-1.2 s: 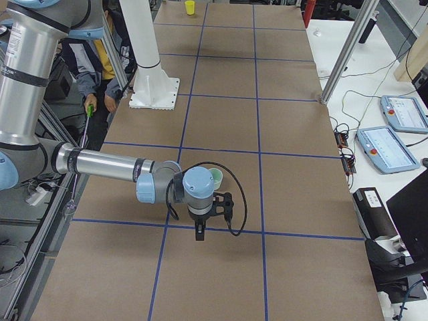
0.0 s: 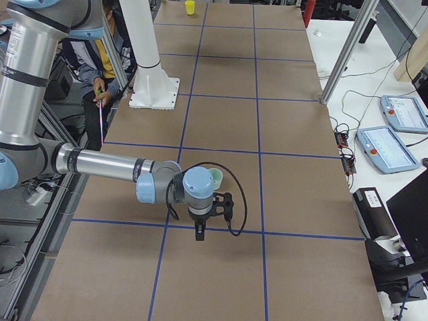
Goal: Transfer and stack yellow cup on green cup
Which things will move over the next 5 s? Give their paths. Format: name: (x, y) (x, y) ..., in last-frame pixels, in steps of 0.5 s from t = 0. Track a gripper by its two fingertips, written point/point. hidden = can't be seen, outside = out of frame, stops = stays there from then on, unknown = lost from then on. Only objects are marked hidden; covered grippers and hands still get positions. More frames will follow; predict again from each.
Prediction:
robot's left gripper: outside outside outside outside outside outside outside outside outside outside (192, 6)/(200, 5)

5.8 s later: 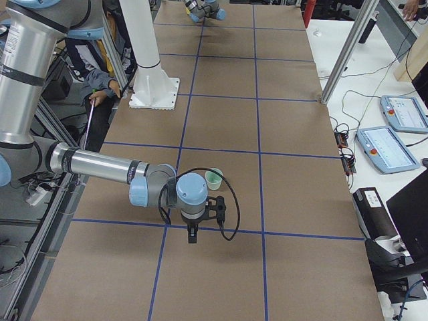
robot's left gripper: (188, 10)/(196, 8) (185, 9)/(192, 7) (184, 8)/(191, 5) (183, 7)/(190, 5) (184, 8)/(190, 5) (184, 4)/(189, 3) outside outside outside outside outside
robot's right gripper: (194, 213)/(193, 236) (194, 213)/(194, 236) (194, 212)/(194, 236) (194, 212)/(194, 236) (194, 212)/(194, 236) (195, 212)/(195, 235) (197, 211)/(197, 234) (200, 209)/(201, 232) stops

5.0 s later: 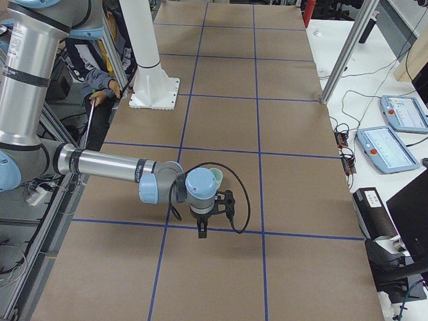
robot's left gripper: outside outside outside outside outside outside (260, 14)/(248, 15) (241, 37)/(229, 37) (238, 47)/(225, 46) (242, 51)/(230, 52) (243, 54)/(231, 56)
robot's right gripper: (202, 209)/(203, 232) (202, 209)/(203, 232) (203, 207)/(205, 230) (209, 202)/(213, 225) (213, 197)/(218, 219) (217, 193)/(222, 216) (234, 171)/(237, 194) (257, 132)/(259, 155) (269, 87)/(270, 108) (263, 59)/(263, 79) (250, 47)/(249, 64)

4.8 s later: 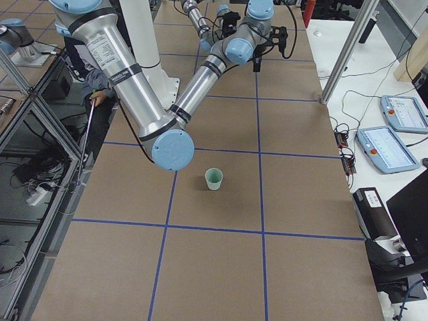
yellow cup: hidden hidden (232, 56) (232, 56) (231, 56) (231, 56) (233, 58) (240, 64) (257, 72) (265, 85) (269, 100)
robot's left gripper: (243, 53)/(231, 55) (240, 57)/(228, 58) (239, 58)/(227, 59) (238, 57)/(226, 59) (237, 57)/(225, 58) (237, 57)/(225, 58) (238, 57)/(224, 59) (240, 58)/(224, 59) (246, 57)/(231, 60) (256, 58)/(243, 63) (266, 54)/(256, 61)
robot's right gripper: (254, 49)/(253, 67) (244, 48)/(243, 64) (237, 49)/(238, 63) (234, 51)/(235, 65) (233, 55)/(234, 67) (233, 58)/(233, 63) (233, 62)/(233, 62) (238, 69)/(238, 69) (255, 76)/(255, 77) (268, 92)/(268, 92) (270, 116)/(270, 117)

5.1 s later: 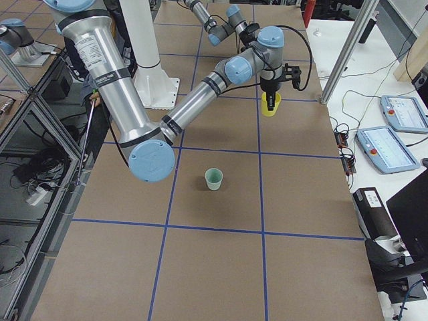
yellow cup: (270, 104) (251, 132) (240, 146) (236, 150) (230, 155) (217, 166) (215, 170) (214, 174) stops
robot's left gripper: (267, 52)/(257, 59) (269, 30)/(261, 38) (261, 5)/(255, 13) outside/(242, 6) outside/(236, 5) stops
robot's right gripper: (268, 122)/(268, 123) (253, 144)/(253, 144) (240, 153)/(240, 154) (236, 158)/(237, 159) (232, 161)/(233, 162) (219, 171)/(219, 172) (216, 172)/(216, 173) (214, 178)/(214, 179) (215, 177)/(215, 178) (215, 176)/(215, 177) (217, 168)/(218, 182)

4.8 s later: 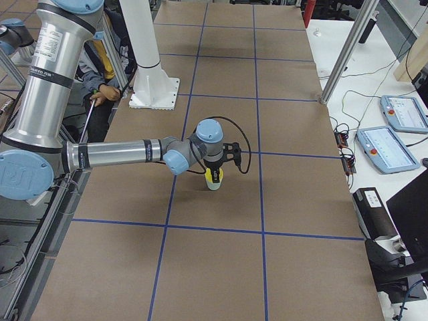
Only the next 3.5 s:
robot's right gripper: (216, 169)/(217, 181) (222, 170)/(224, 189) (227, 190)/(233, 212) (211, 216)/(215, 241) (209, 218)/(212, 243) stops

